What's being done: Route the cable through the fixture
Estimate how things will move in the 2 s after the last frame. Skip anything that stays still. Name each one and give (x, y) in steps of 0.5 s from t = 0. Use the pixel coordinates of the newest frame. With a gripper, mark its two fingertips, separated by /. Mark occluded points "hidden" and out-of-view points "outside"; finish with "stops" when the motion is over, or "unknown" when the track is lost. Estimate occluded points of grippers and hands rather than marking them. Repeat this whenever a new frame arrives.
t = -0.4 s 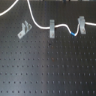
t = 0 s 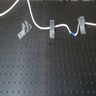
white cable: (43, 28) (41, 32) (43, 31) (44, 30) (45, 29)
robot gripper: outside (26, 5)/(28, 5) (24, 10)/(27, 9) (23, 14)/(25, 14) (21, 19)/(24, 18)

